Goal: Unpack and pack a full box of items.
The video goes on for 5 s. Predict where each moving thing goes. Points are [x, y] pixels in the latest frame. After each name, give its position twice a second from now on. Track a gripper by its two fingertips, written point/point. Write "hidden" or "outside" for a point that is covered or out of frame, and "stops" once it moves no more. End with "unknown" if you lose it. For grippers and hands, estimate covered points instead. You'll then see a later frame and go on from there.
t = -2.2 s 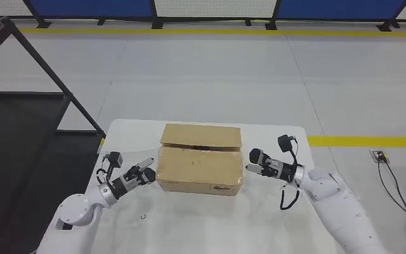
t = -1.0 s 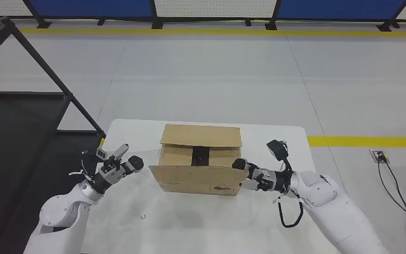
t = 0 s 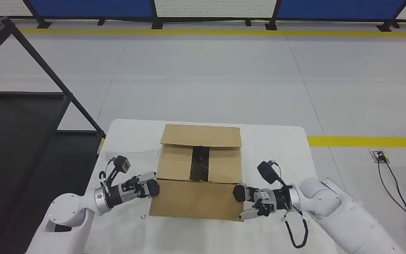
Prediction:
robot's left gripper: [158, 187]/[153, 173] [158, 187]/[155, 173] [159, 189]/[158, 178] [158, 193]/[155, 184] [159, 194]/[155, 184] [159, 191]/[154, 181] [160, 192]/[157, 182] [160, 194]/[156, 184] [159, 193]/[155, 185] [140, 173]/[132, 159] [151, 175]/[148, 162]
robot's right gripper: [242, 220]/[234, 192] [248, 192]/[239, 175] [237, 172]/[228, 170] [226, 143]/[224, 155] [223, 117]/[228, 129] [221, 115]/[228, 125] [224, 99]/[233, 115] [216, 103]/[231, 119] [210, 109]/[227, 124] stops

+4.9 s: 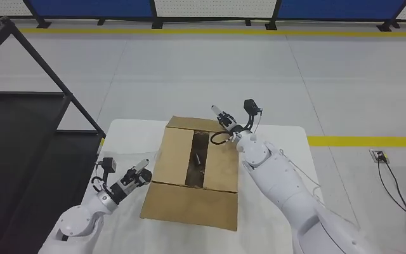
robot's left gripper: [149, 173]/[146, 160] [151, 178]/[146, 167] [139, 174]/[129, 163] [141, 180]/[133, 169] [140, 180]/[132, 169] [140, 182]/[130, 172] [128, 177]/[122, 168] [116, 178]/[116, 176] [130, 176]/[140, 175] [125, 174]/[136, 169] [115, 183]/[127, 174]
robot's right gripper: [212, 107]/[227, 122] [210, 107]/[226, 122] [199, 118]/[207, 131] [187, 135]/[200, 145] [184, 140]/[198, 151] [179, 137]/[188, 148] [165, 126]/[173, 138] [138, 133]/[153, 140] [133, 136]/[148, 141] [131, 141]/[145, 144] [145, 137]/[155, 136]

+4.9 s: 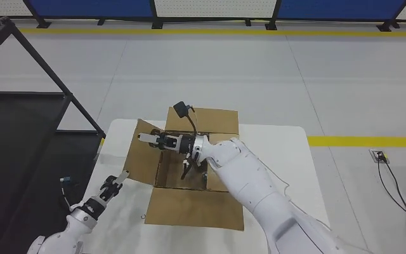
robot's left gripper: [116, 180]/[127, 172] [115, 190]/[131, 178] [116, 194]/[133, 179] [115, 196]/[134, 181] [111, 191]/[128, 177] [103, 175]/[110, 166] [130, 161]/[121, 157] [186, 166]/[190, 151] [201, 169]/[217, 155] [208, 169]/[223, 157] [217, 164]/[231, 155]
robot's right gripper: [140, 138]/[151, 138] [165, 132]/[172, 130] [171, 131]/[177, 130] [172, 132]/[179, 131] [173, 133]/[180, 132] [180, 134]/[187, 134] [206, 141]/[209, 135] [251, 158]/[248, 150] [269, 162]/[263, 155] [269, 161]/[264, 154] [274, 161]/[269, 154]

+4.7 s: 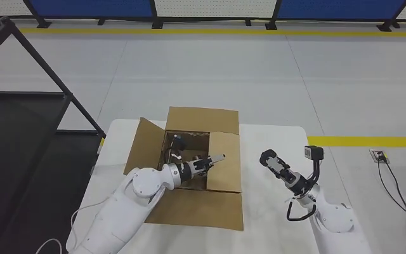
robot's left gripper: [210, 166]/[224, 155] [225, 162]/[240, 154] [250, 167]/[273, 164] [255, 172]/[281, 169] [253, 174]/[278, 168] [252, 177]/[280, 168] [254, 170]/[282, 161] [210, 170]/[227, 164] [174, 199]/[181, 196] [154, 189]/[153, 183] [65, 199]/[39, 192]
robot's right gripper: [268, 161]/[263, 154] [284, 164]/[278, 157] [314, 192]/[304, 182] [317, 197]/[308, 188] [305, 190]/[301, 185] [306, 193]/[303, 188] [299, 188]/[297, 183] [272, 183]/[278, 168] [236, 176]/[255, 163] [195, 188]/[223, 163] [170, 176]/[200, 152]

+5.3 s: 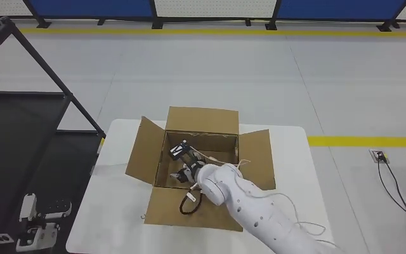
small clear bottle with white cap: hidden hidden hidden hidden hidden [297, 144] [305, 167] [303, 175] stops
robot's right gripper: [170, 178]/[198, 156] [173, 176]/[193, 161] [178, 157]/[184, 153] [201, 152]/[209, 148] [207, 148]/[216, 144] [303, 137]/[314, 138] [307, 163]/[316, 165] [301, 168]/[309, 170] [298, 156]/[336, 166] [257, 134]/[304, 129] [199, 166]/[232, 144]

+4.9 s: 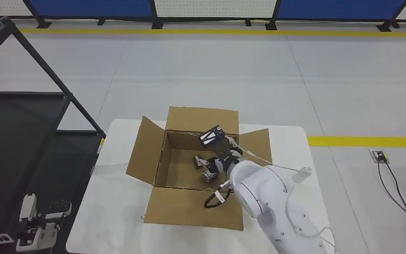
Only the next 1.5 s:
robot's right gripper: [199, 163]/[233, 141] [199, 167]/[231, 147] [198, 178]/[226, 157] [198, 184]/[224, 165]

